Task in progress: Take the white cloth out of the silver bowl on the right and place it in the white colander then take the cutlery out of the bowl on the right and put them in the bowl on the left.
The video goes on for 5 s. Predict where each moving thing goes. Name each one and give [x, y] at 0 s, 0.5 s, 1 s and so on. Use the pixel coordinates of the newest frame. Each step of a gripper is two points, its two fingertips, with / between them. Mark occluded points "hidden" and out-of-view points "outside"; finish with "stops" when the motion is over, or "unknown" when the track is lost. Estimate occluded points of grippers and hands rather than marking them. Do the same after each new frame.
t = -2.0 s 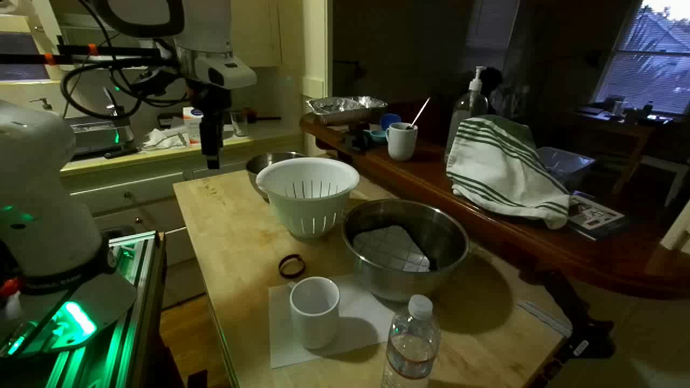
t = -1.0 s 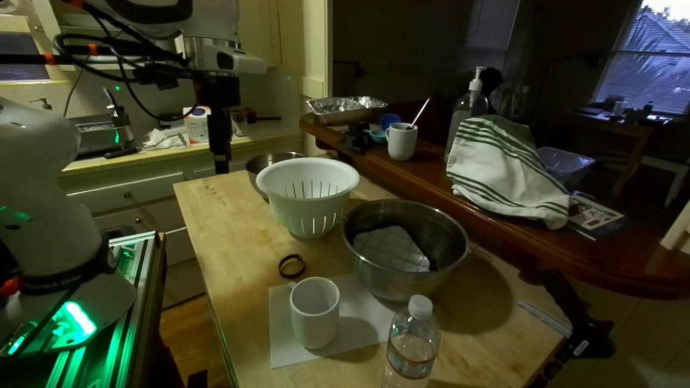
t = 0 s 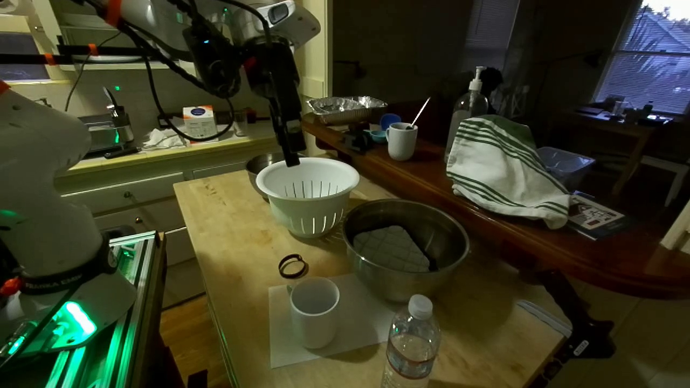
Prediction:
gripper: [301, 151]/[295, 166] [328, 162]/[323, 162] [360, 179]/[340, 172] [369, 181]/[346, 175] [388, 177]/[364, 166] [408, 213]/[384, 197] [408, 219]/[384, 202] [400, 236]/[377, 216] [399, 246]/[378, 224] [404, 252]/[383, 229] [408, 248]/[385, 227]

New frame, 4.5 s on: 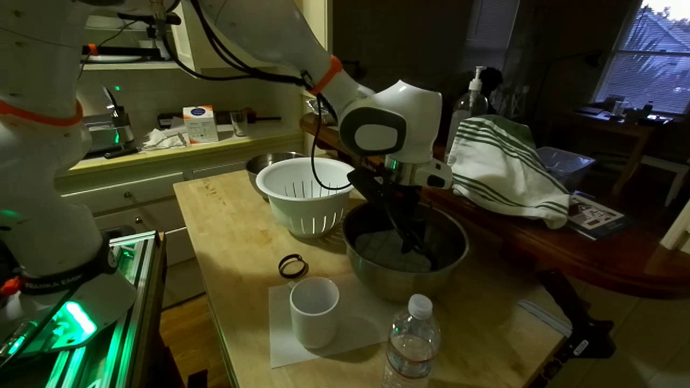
white quilted cloth: [394, 254] [393, 252] [392, 249] [391, 254] [393, 253] [393, 243] [386, 216] [374, 167] [333, 164] [317, 180] [310, 184]
gripper: [405, 252]/[383, 229] [408, 247]/[384, 226] [406, 243]/[382, 223] [398, 253]/[377, 234] [398, 253]/[390, 245] [395, 244]/[394, 243] [388, 213]/[387, 213] [387, 149]/[386, 149] [338, 161]/[337, 161] [320, 177]/[319, 177] [314, 178]/[311, 179]

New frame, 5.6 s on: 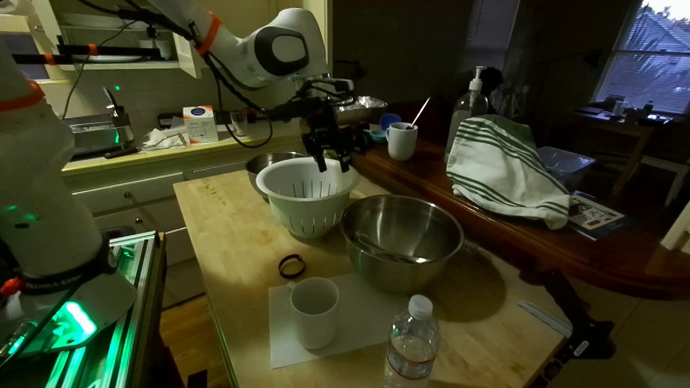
metal cutlery: [390, 253] [390, 253] [390, 253] [390, 253] [390, 253] [390, 253] [390, 253] [390, 253] [389, 244] [388, 229] [386, 214]
gripper: [346, 171]/[325, 172] [389, 187]/[364, 180] [439, 214]/[416, 201] [426, 234]/[406, 220] [404, 246]/[388, 230] [407, 259]/[393, 239] [402, 280]/[391, 256] [395, 276]/[389, 262] [391, 273]/[390, 271] [394, 261]/[392, 259] [395, 232]/[394, 231]

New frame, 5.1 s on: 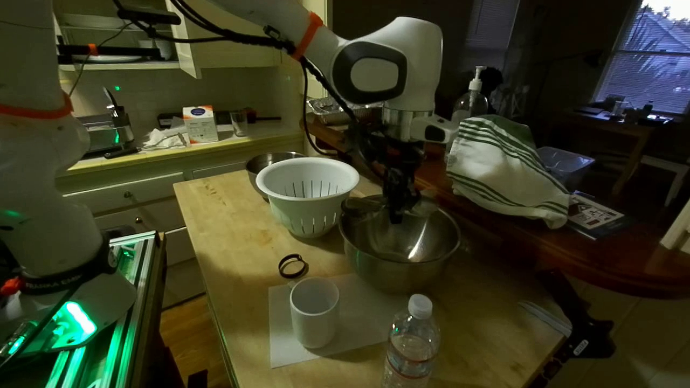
metal cutlery: [386, 210] [373, 176] [348, 176] [324, 179] [316, 178] [313, 170] [314, 169] [306, 147] [300, 141] stops
gripper: [396, 224]/[394, 223] [385, 191]/[383, 190] [352, 183]/[351, 183] [335, 182]/[334, 183] [325, 173]/[323, 174] [329, 163]/[327, 164] [330, 165]/[328, 165] [319, 140]/[317, 141] [304, 137]/[301, 138] stops

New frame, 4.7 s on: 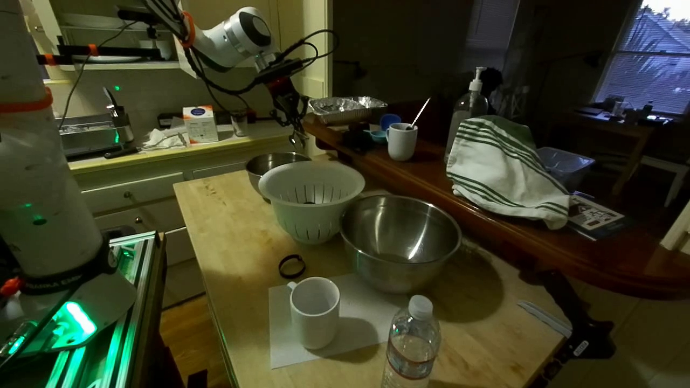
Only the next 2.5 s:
metal cutlery: [300, 136] [298, 137] [288, 145] [285, 151] [285, 155] [286, 160]
gripper: [304, 132]/[302, 132] [302, 133]/[300, 133] [289, 142]/[288, 143] [295, 157]/[293, 158] [299, 166]/[295, 168] [297, 155]/[282, 160]

